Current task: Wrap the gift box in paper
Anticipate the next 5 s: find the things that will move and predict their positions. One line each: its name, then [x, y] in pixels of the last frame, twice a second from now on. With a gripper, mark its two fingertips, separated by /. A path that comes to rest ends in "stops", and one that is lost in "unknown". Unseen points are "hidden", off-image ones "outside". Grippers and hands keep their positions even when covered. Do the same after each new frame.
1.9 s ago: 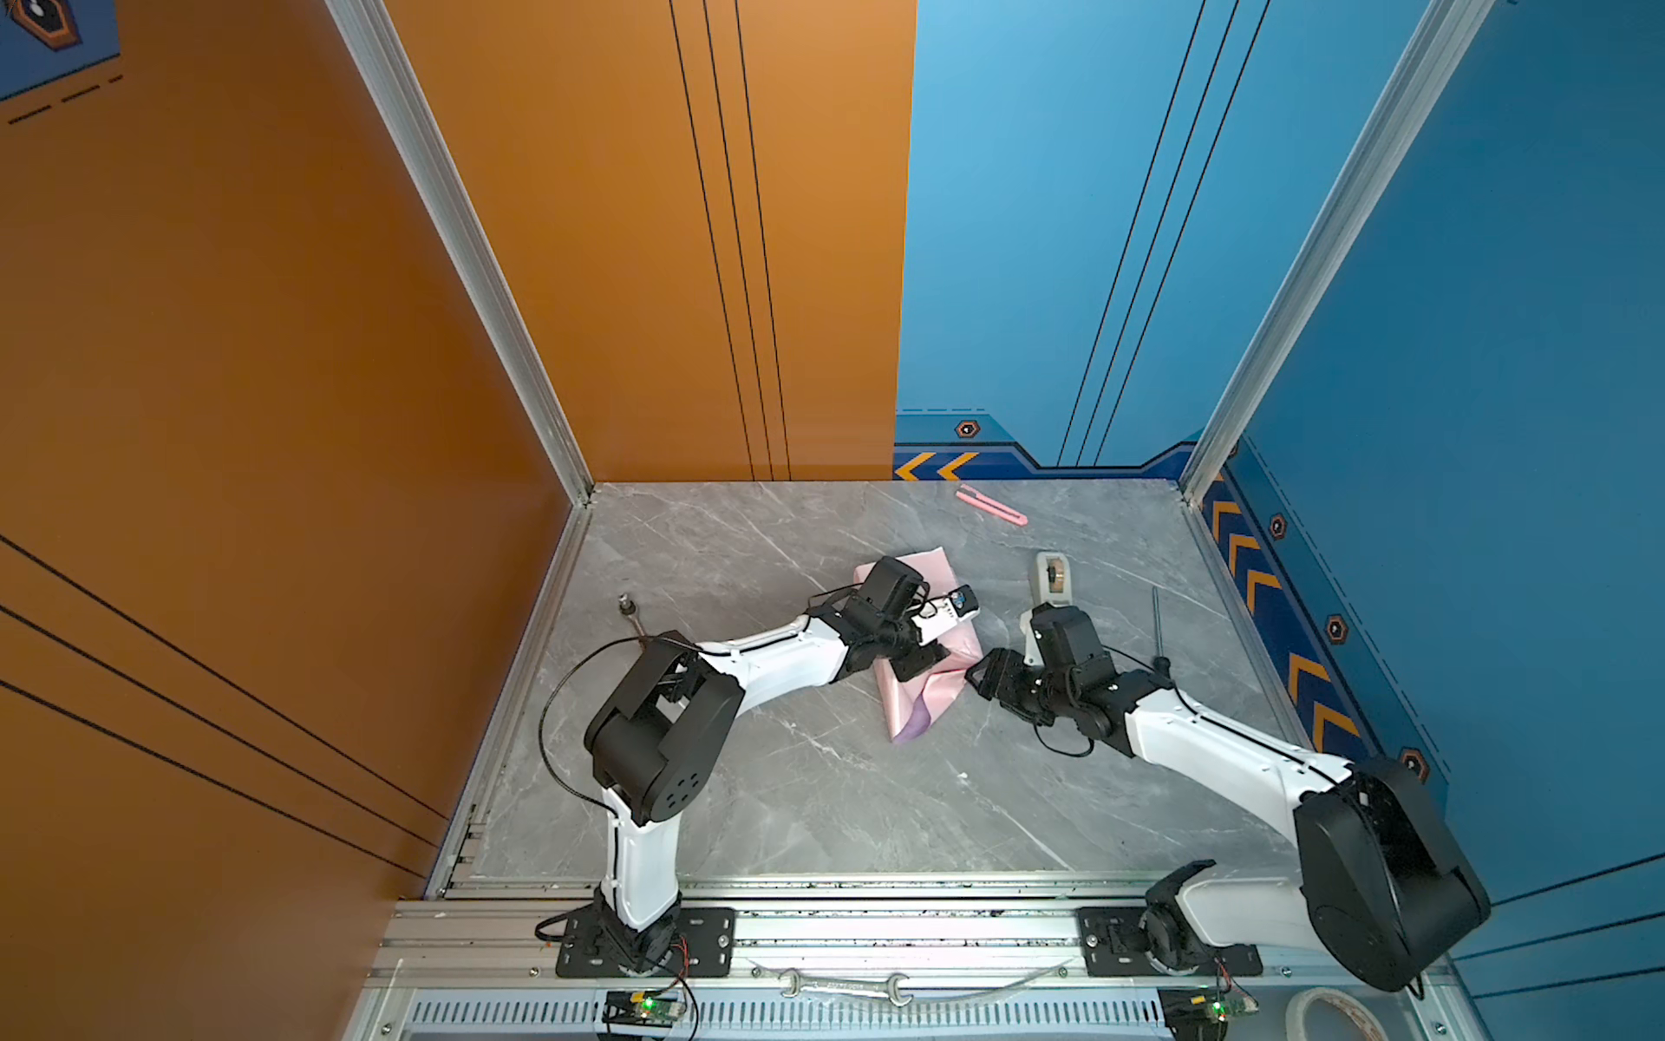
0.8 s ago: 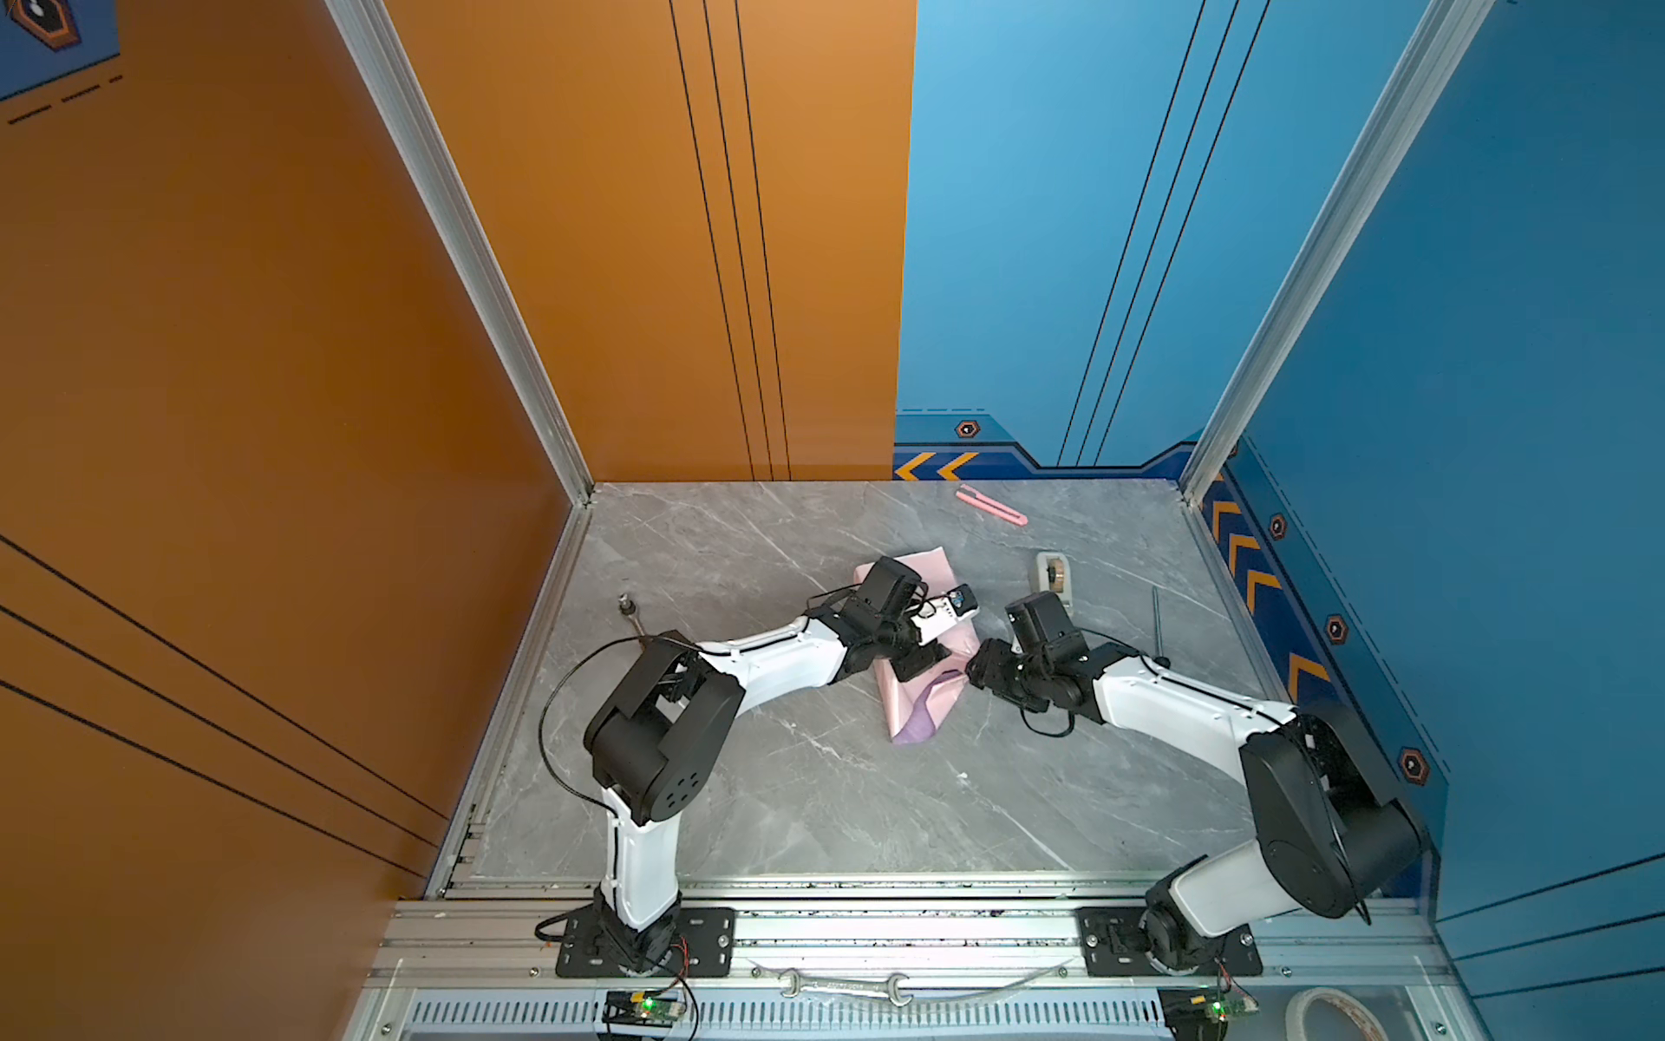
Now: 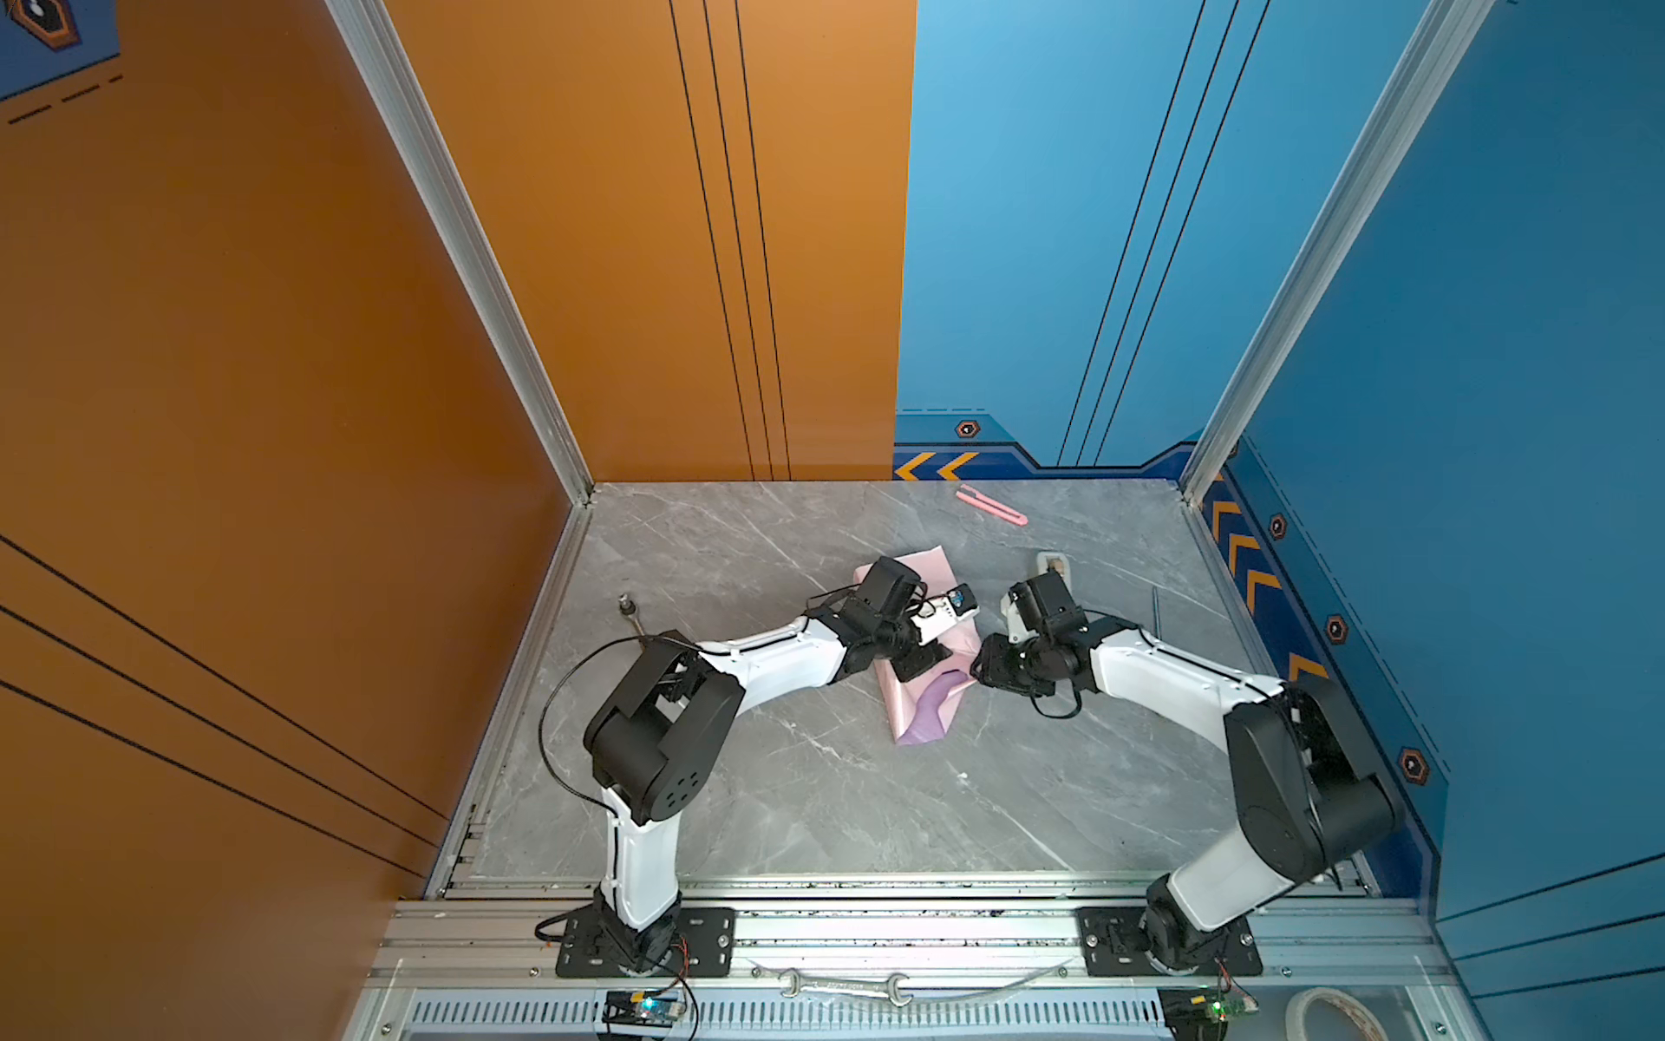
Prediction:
robot's right gripper: [972, 670]/[997, 677] [992, 679]/[1021, 682] [978, 690]/[990, 692] [979, 706]/[987, 708] [972, 673]/[995, 675] [971, 662]/[986, 662] [969, 660]/[981, 659] [968, 665]/[982, 664] [977, 687]/[978, 687] [973, 700]/[982, 701] [969, 699]/[992, 702]

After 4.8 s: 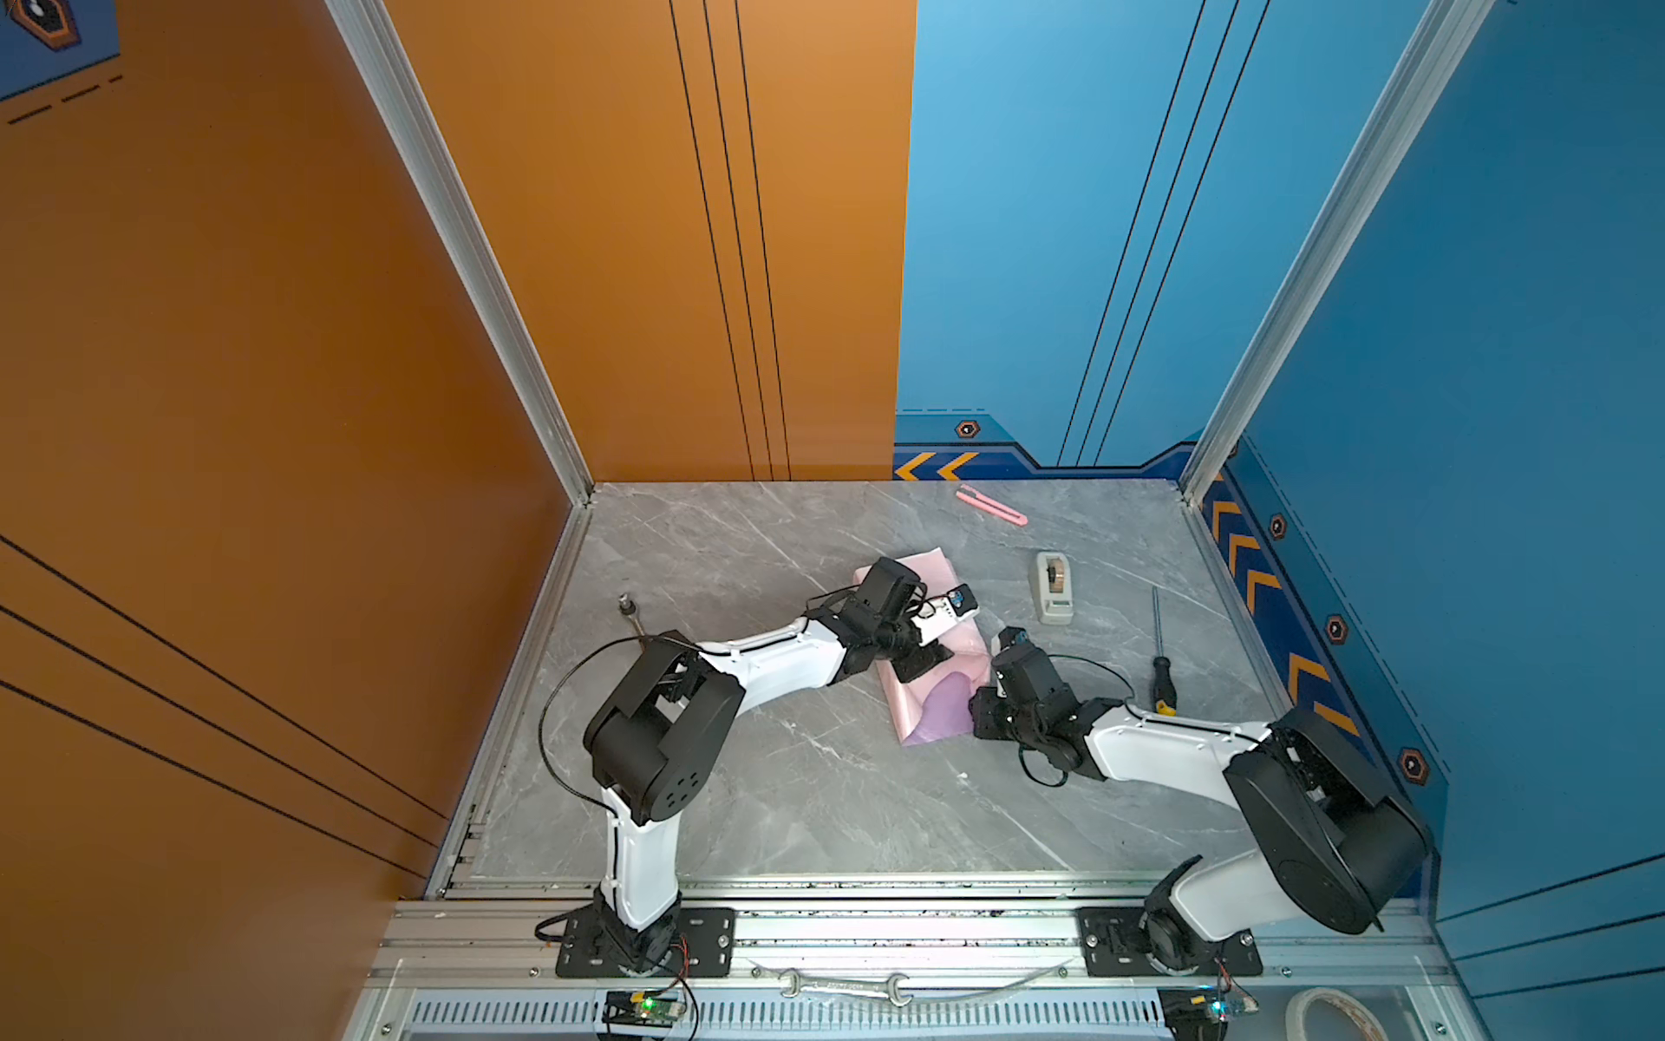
robot's right gripper: [970, 705]/[987, 706] [998, 672]/[1013, 677] [985, 683]/[991, 686] [966, 680]/[973, 681] [952, 683]/[968, 688] [1008, 673]/[1021, 680] [970, 676]/[978, 679] [948, 680]/[958, 683] [939, 683]/[955, 688] [943, 670]/[956, 676] [937, 700]/[947, 705]

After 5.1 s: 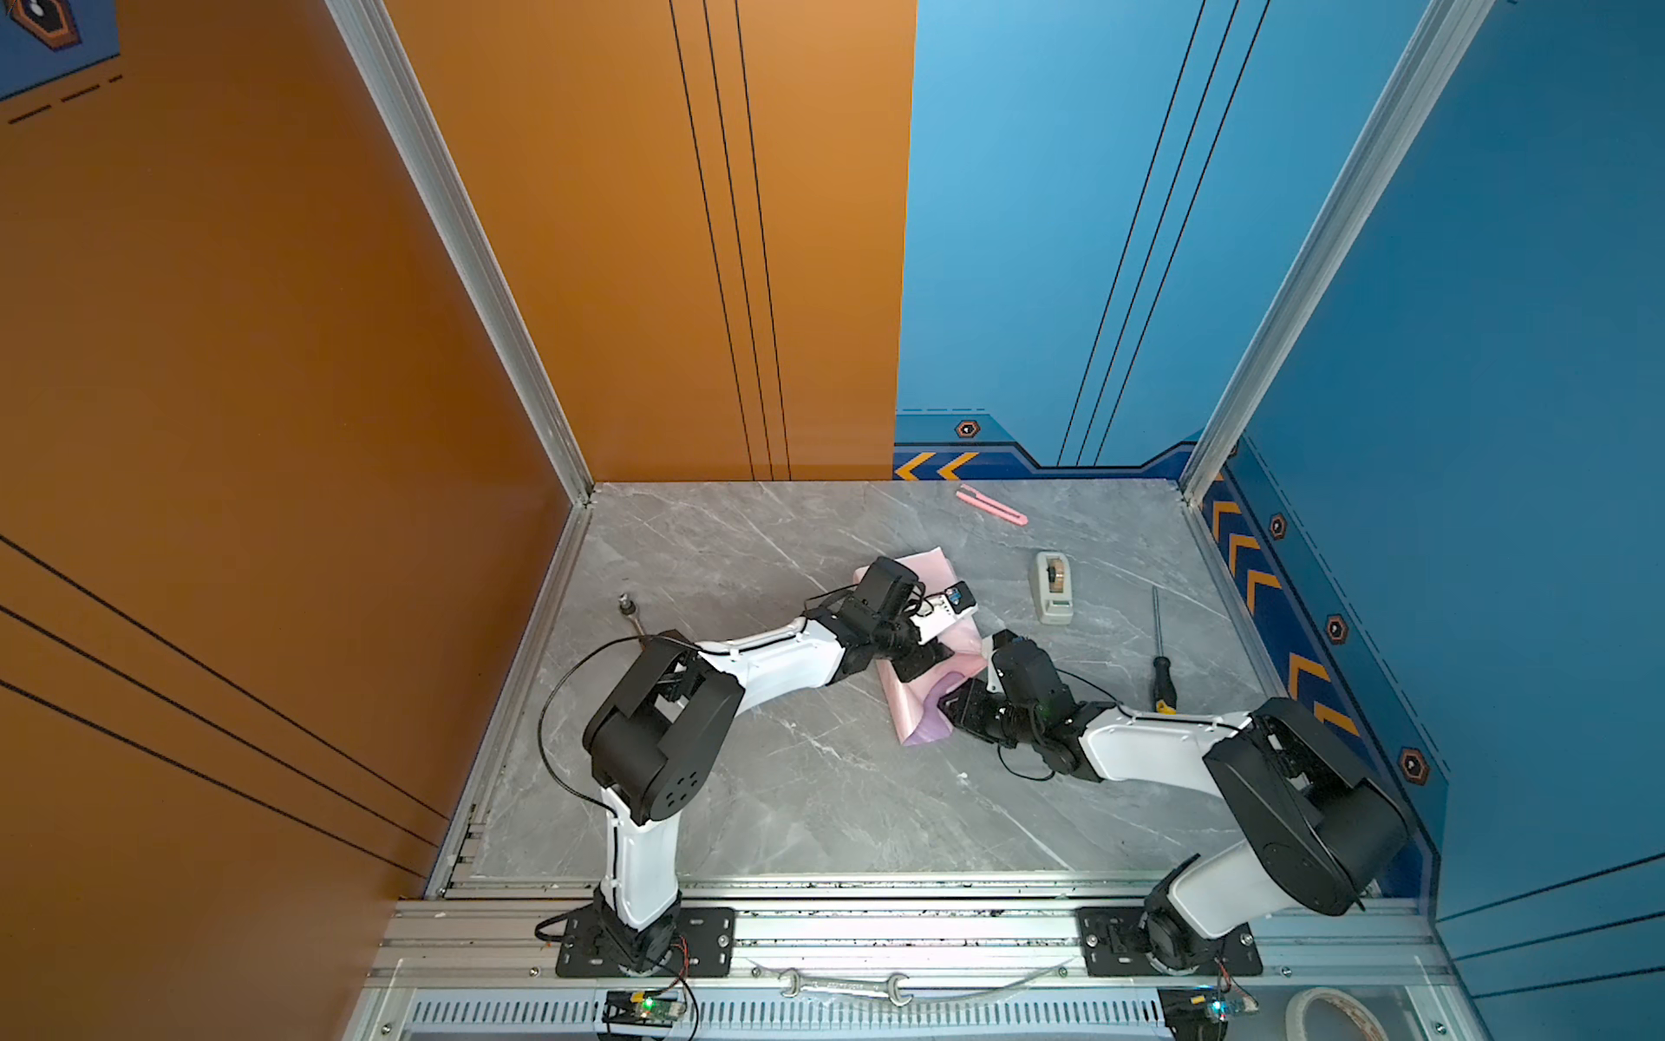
robot's right gripper: [939, 704]/[949, 709] [936, 703]/[953, 711] [962, 678]/[979, 690] [969, 680]/[973, 684] [953, 674]/[959, 678] [946, 678]/[955, 683] [944, 679]/[954, 683] [945, 684]/[956, 689] [942, 685]/[950, 689] [943, 704]/[949, 706] [942, 724]/[951, 726]

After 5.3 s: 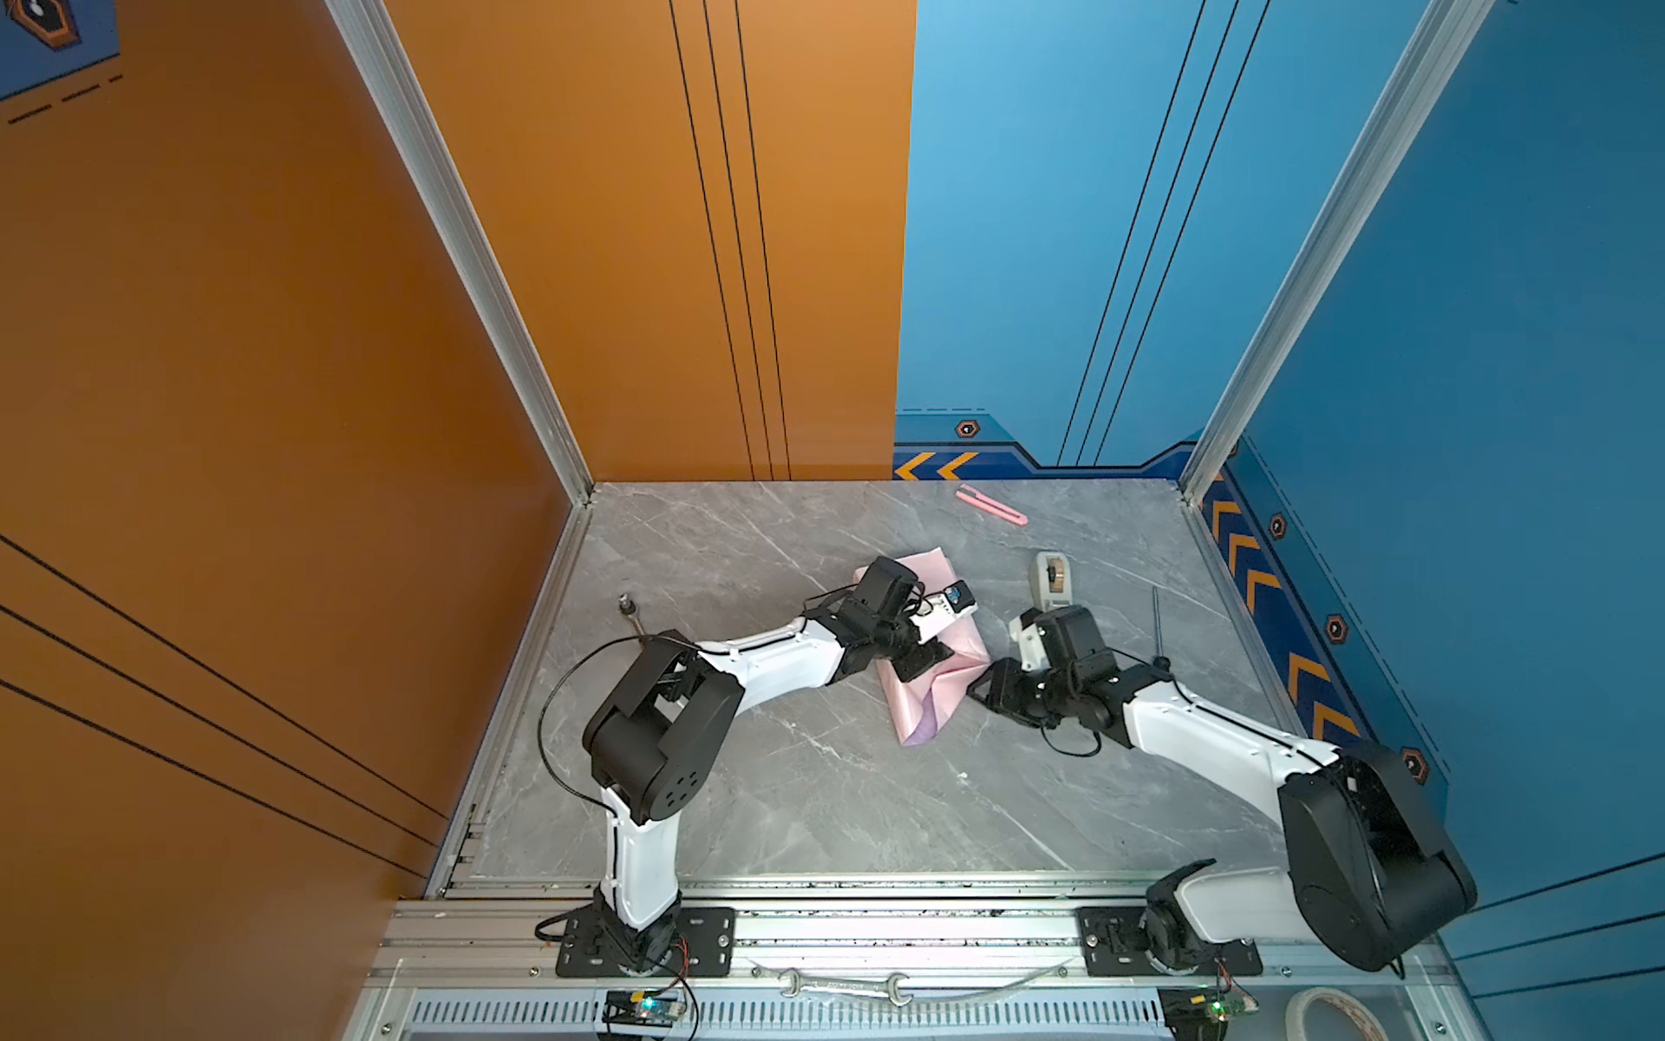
robot's left gripper: [938, 629]/[951, 655] [938, 629]/[952, 655] [932, 607]/[957, 637] [851, 637]/[883, 637] [880, 627]/[904, 626] [856, 678]/[888, 682] [860, 692]/[888, 698] [877, 694]/[883, 696] [869, 691]/[884, 695] [855, 685]/[881, 690] [827, 713]/[846, 715]
robot's right gripper: [968, 691]/[987, 700] [965, 680]/[979, 689] [967, 607]/[995, 618] [949, 628]/[975, 636] [945, 650]/[974, 661] [949, 647]/[978, 659] [943, 648]/[967, 657] stops

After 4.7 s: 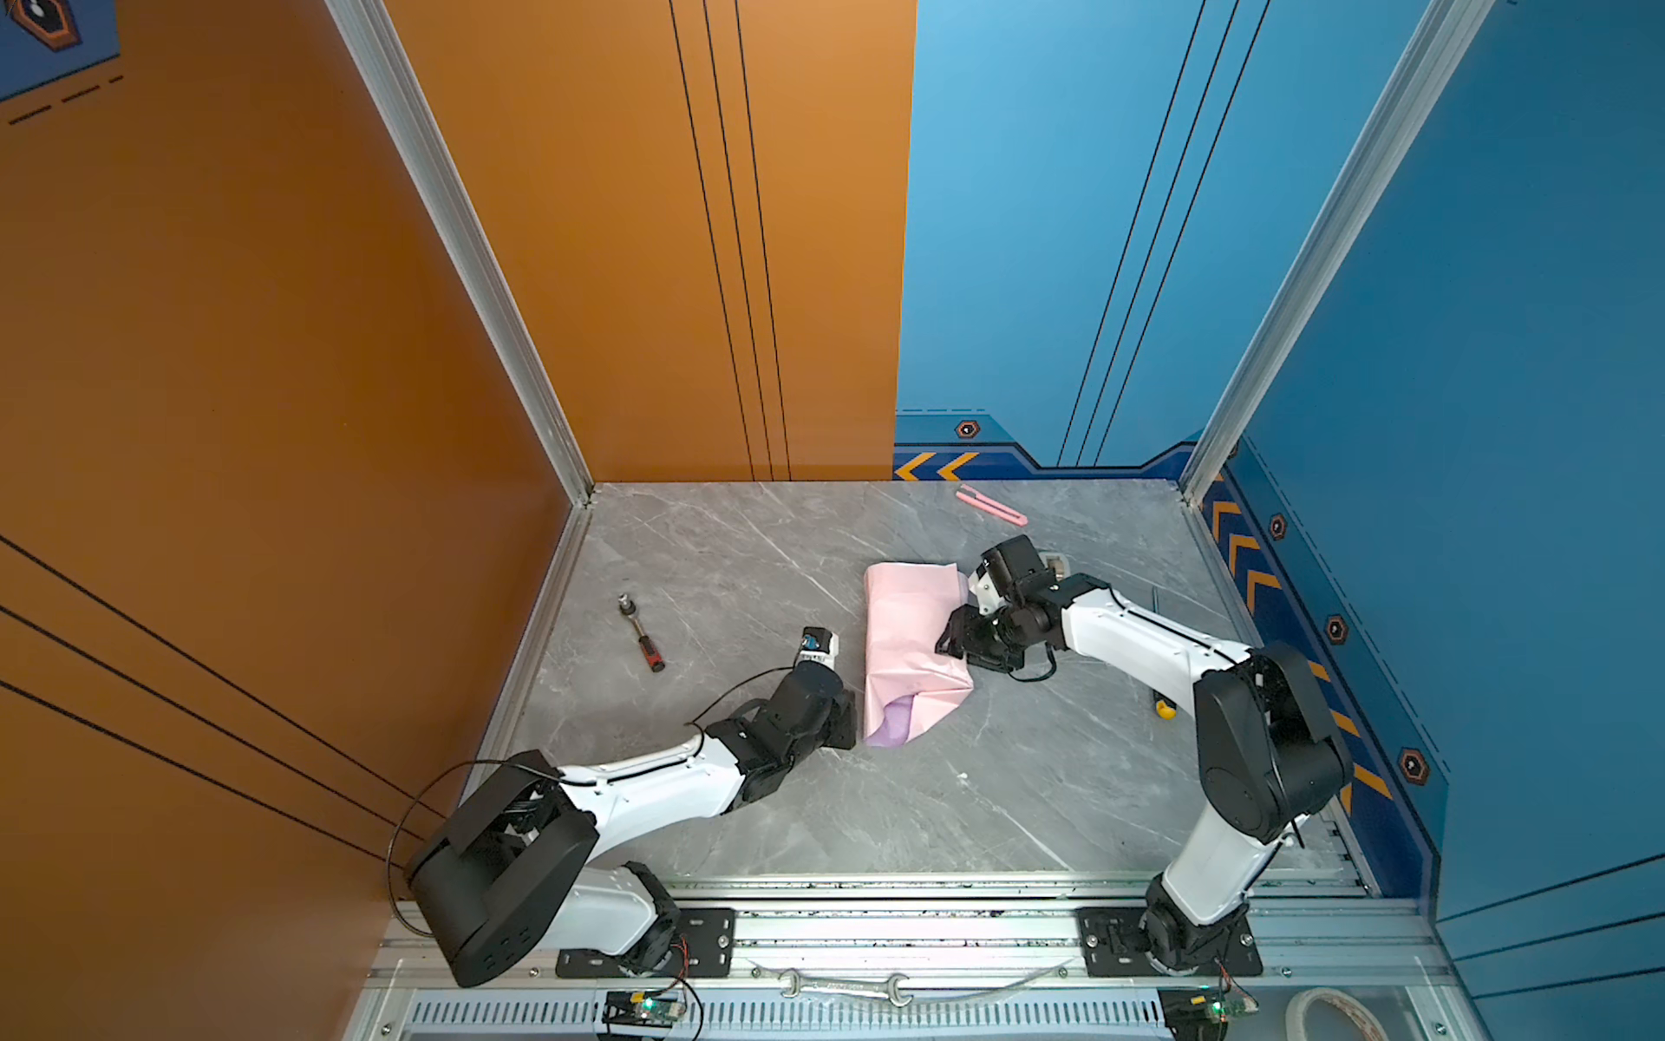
robot's left gripper: [838, 695]/[852, 697] [829, 706]/[856, 708] [849, 706]/[874, 711] [866, 710]/[871, 711] [869, 715]/[875, 715] [853, 713]/[871, 715] [851, 721]/[859, 722] [883, 706]/[889, 707] [892, 697]/[902, 699] stops

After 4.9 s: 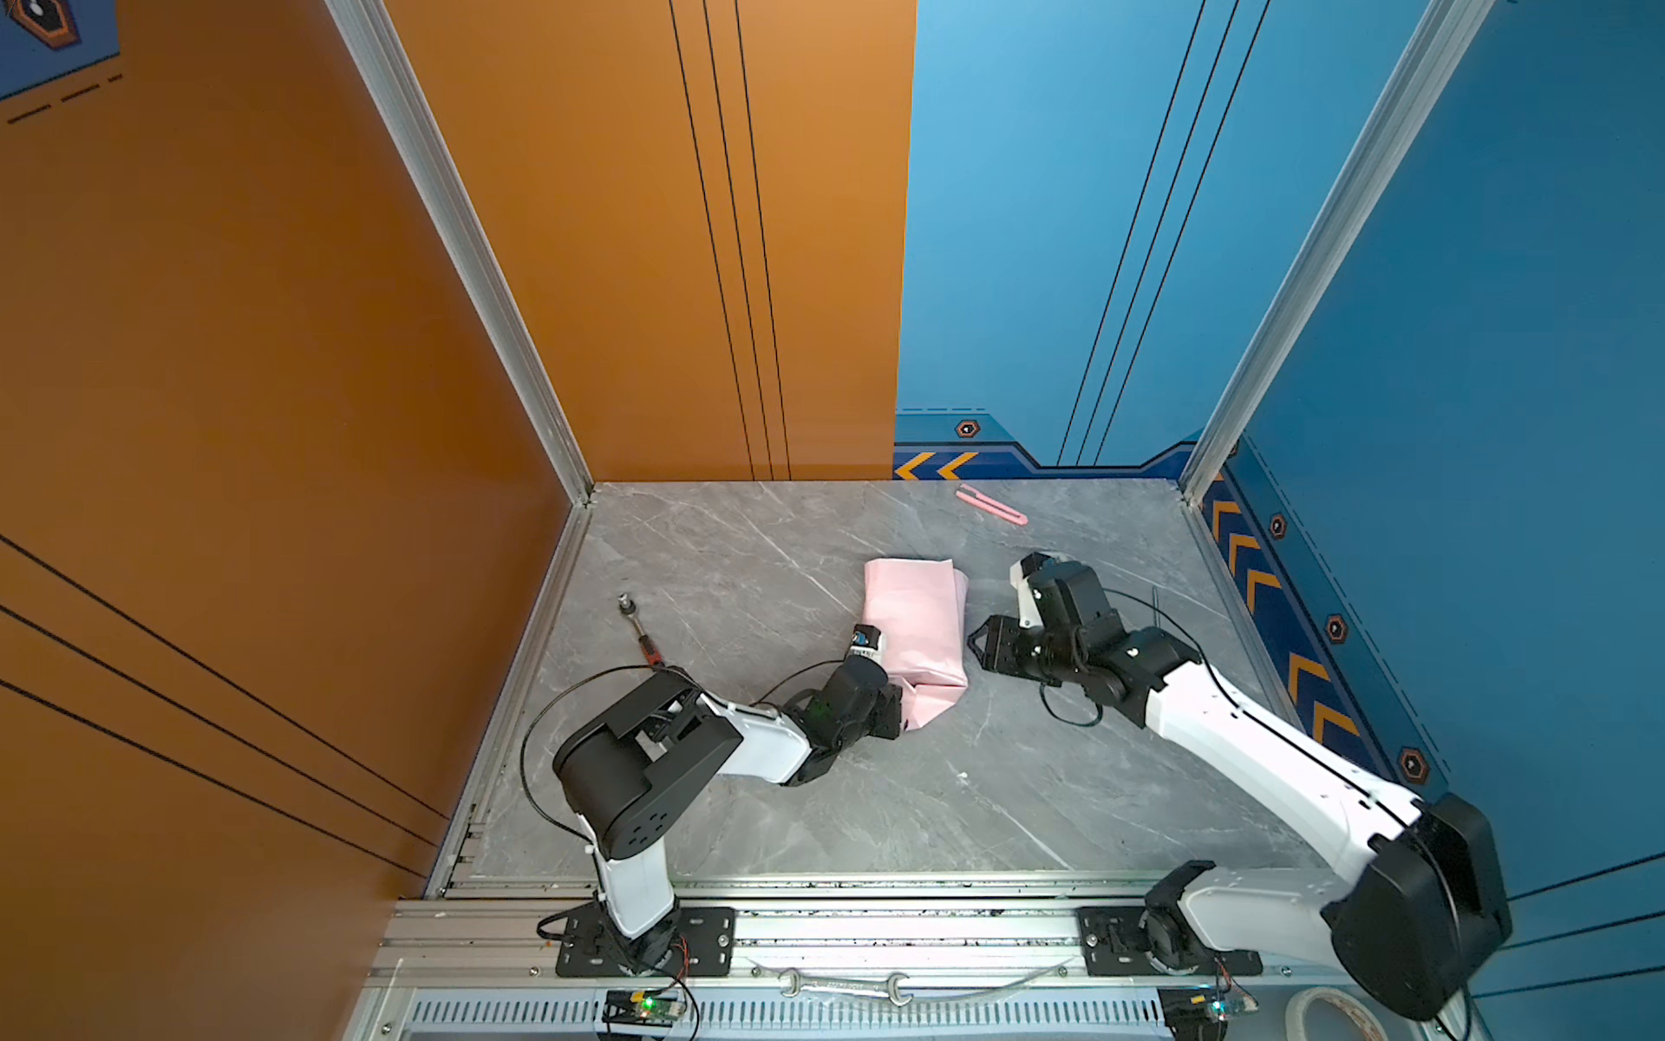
robot's left gripper: [886, 690]/[902, 693] [885, 692]/[901, 695] [885, 692]/[902, 695] [876, 689]/[897, 692] [858, 710]/[880, 708] [868, 734]/[891, 722] [887, 732]/[899, 719] [892, 720]/[900, 710] [898, 706]/[904, 697] [898, 702]/[902, 698] [902, 692]/[903, 690]
robot's right gripper: [967, 643]/[993, 649] [915, 708]/[924, 711] [902, 709]/[909, 712] [909, 710]/[912, 711] [914, 709]/[917, 710] [914, 709]/[917, 710] [915, 708]/[918, 710] [912, 695]/[923, 699] [920, 711]/[942, 731] [934, 698]/[955, 721] [946, 675]/[987, 660]

